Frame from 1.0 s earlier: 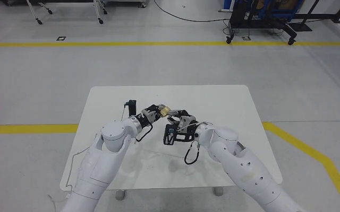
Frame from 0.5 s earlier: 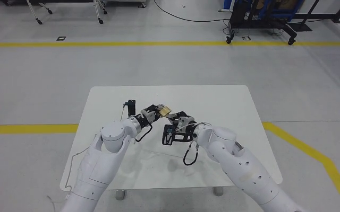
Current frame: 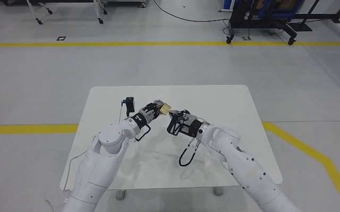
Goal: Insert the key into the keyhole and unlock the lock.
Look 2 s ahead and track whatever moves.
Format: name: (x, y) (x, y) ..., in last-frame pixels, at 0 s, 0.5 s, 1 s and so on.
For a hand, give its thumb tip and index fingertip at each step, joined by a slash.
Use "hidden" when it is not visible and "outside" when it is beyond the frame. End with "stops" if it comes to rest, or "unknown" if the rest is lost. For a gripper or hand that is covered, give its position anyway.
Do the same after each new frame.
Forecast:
brass padlock: (163, 107) (165, 104) (163, 103) (165, 112) (170, 134)
silver key: (169, 111) (172, 108) (170, 109) (169, 119) (171, 140)
left robot hand: (160, 105)/(158, 104) (162, 102)/(160, 102) (160, 101)/(160, 102) (162, 109)/(161, 110) (170, 127)/(168, 130)
right robot hand: (171, 114)/(169, 111) (174, 109)/(176, 108) (182, 105)/(180, 107) (202, 94)/(187, 104) (208, 91)/(189, 106)

